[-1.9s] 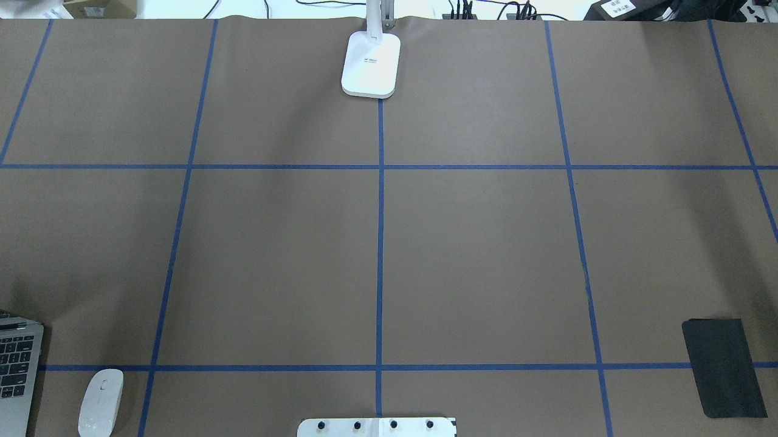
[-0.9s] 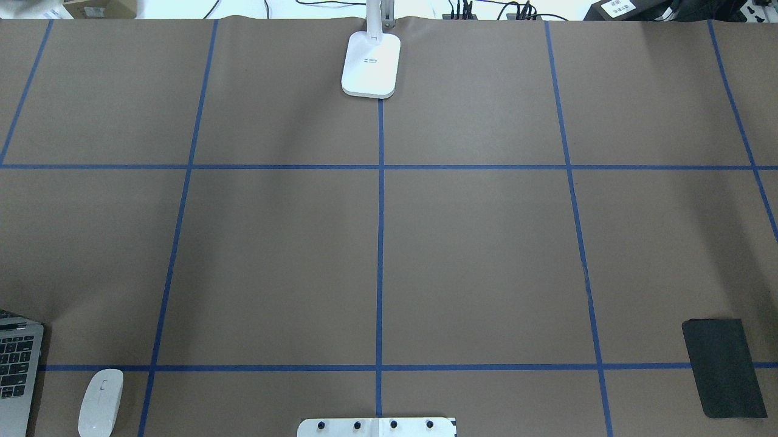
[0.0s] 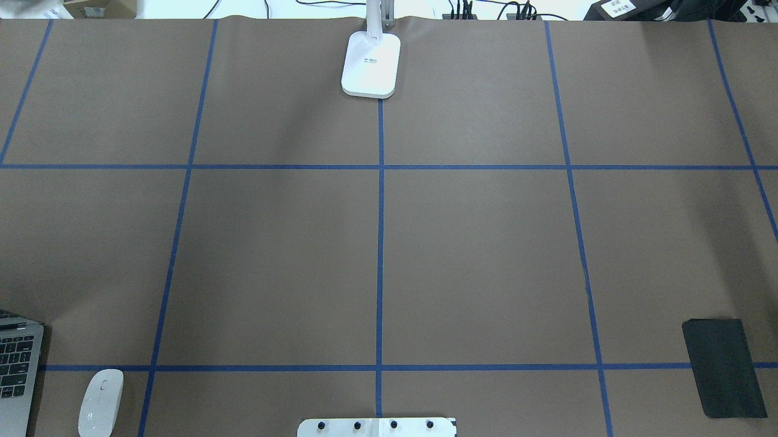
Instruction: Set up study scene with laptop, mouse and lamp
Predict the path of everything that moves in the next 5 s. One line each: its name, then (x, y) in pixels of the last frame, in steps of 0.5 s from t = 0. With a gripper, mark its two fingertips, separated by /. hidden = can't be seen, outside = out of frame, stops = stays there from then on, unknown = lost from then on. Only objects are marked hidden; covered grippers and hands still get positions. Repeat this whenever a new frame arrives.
grey open laptop: (15, 367) (15, 367) (15, 367) (15, 367) (15, 367) (15, 367) (15, 366) (15, 364) (16, 365) (21, 363) (37, 329)

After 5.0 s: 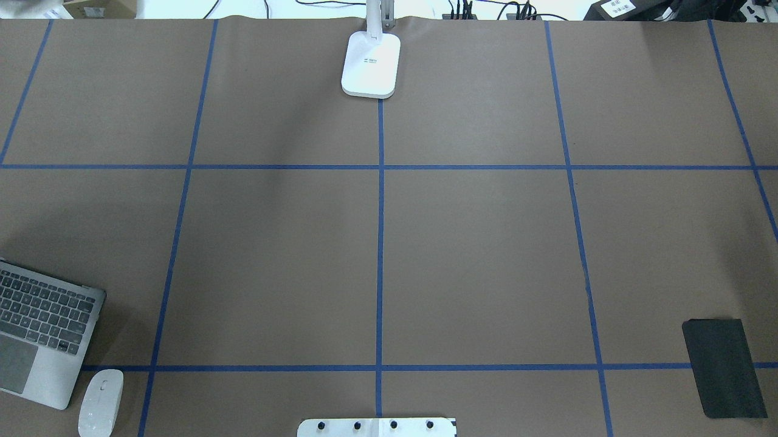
grey open laptop: (36, 333) (55, 255) (102, 180) (183, 153) (254, 135) (310, 117) (334, 122) stops
robot's left gripper: outside outside (8, 83)/(10, 80) (126, 73)/(127, 71) (216, 46)/(217, 43) (291, 42)/(291, 40) (319, 55)/(319, 52) (315, 63)/(316, 44) (238, 87)/(253, 39) (138, 72)/(165, 23) (48, 87)/(85, 54)

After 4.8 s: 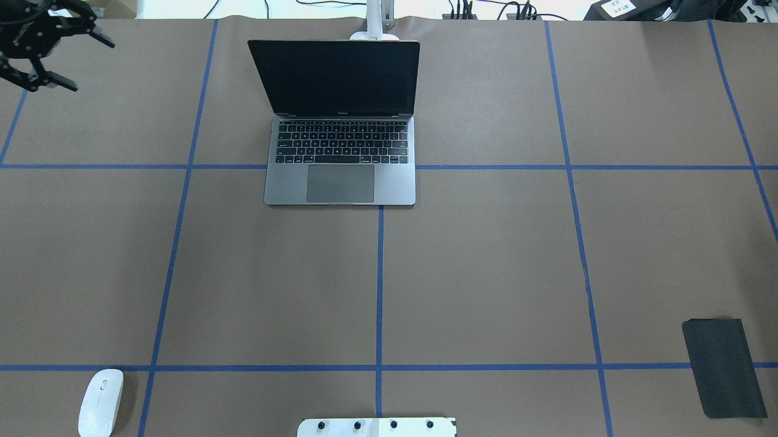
black mouse pad: (723, 368) (723, 368) (723, 368) (723, 368) (723, 368) (722, 368) (716, 365) (702, 348) (661, 283) (599, 213) (543, 178)
robot's left gripper: (75, 85)/(109, 46) outside/(13, 62) outside outside outside outside outside outside outside outside outside
robot's right gripper: outside outside outside (746, 342)/outside (726, 367)/(771, 366) (716, 371)/(760, 370) (733, 371)/(742, 370) (727, 355)/(728, 355) (685, 291)/(686, 291) (609, 208)/(609, 208) (553, 177)/(554, 177)

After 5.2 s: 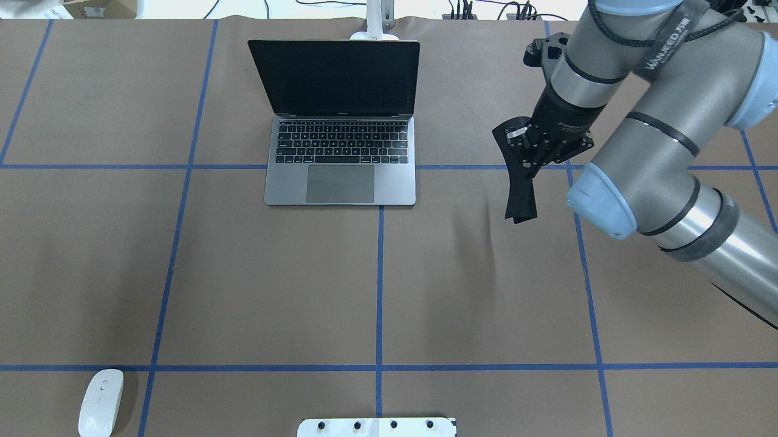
black mouse pad: (518, 169) (498, 175) (478, 180) (464, 185) stops
robot's left gripper: outside outside outside outside outside outside outside/(55, 255) (53, 326)/(108, 323) (63, 375)/(118, 376) (74, 398)/(127, 402) (76, 404)/(122, 409)
robot's right gripper: (528, 173)/(529, 173) (491, 163)/(494, 163) (471, 156)/(505, 158) (495, 168)/(543, 169) (561, 198)/(609, 194) (648, 223)/(695, 209) (709, 234)/(754, 216) (725, 239)/(769, 219) stops

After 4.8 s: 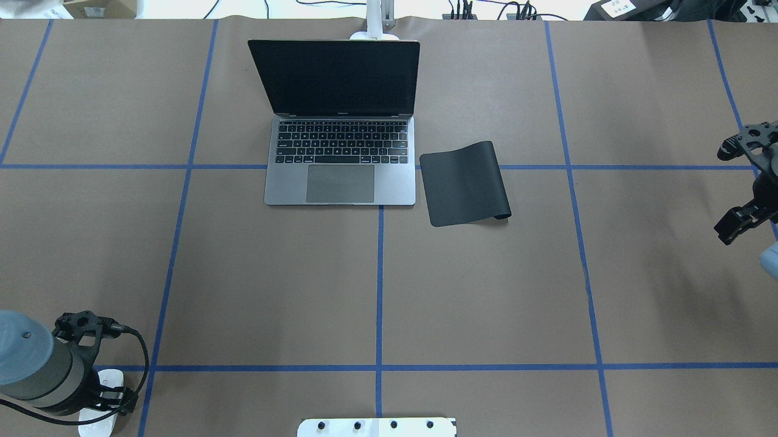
white computer mouse: (101, 403) (94, 404) (120, 398) (216, 339) (311, 283) (387, 243) (440, 213) (459, 195) (457, 188) stops
robot's left gripper: (75, 403)/(126, 408) (78, 406)/(112, 410) (98, 401)/(131, 405) (204, 343)/(233, 347) (299, 284)/(328, 286) (377, 247)/(407, 245) (429, 214)/(458, 210) (449, 199)/(478, 194) (439, 190)/(479, 184) (421, 197)/(467, 192) (312, 245)/(360, 241)
robot's right gripper: (727, 239)/(771, 219) (729, 238)/(774, 218) (732, 236)/(777, 216) (732, 234)/(777, 215) (727, 232)/(773, 214) (729, 224)/(775, 207) (732, 222)/outside (732, 219)/outside (726, 212)/(777, 202) (716, 200)/(769, 192) (725, 194)/outside

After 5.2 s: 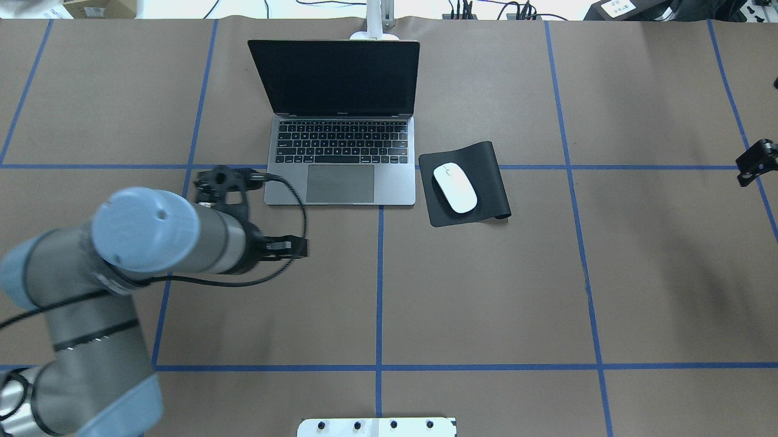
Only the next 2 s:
robot's left gripper: (252, 253)/(301, 251) (106, 216)/(158, 220) outside/(29, 185) outside outside
robot's right gripper: (744, 182)/outside outside outside outside outside

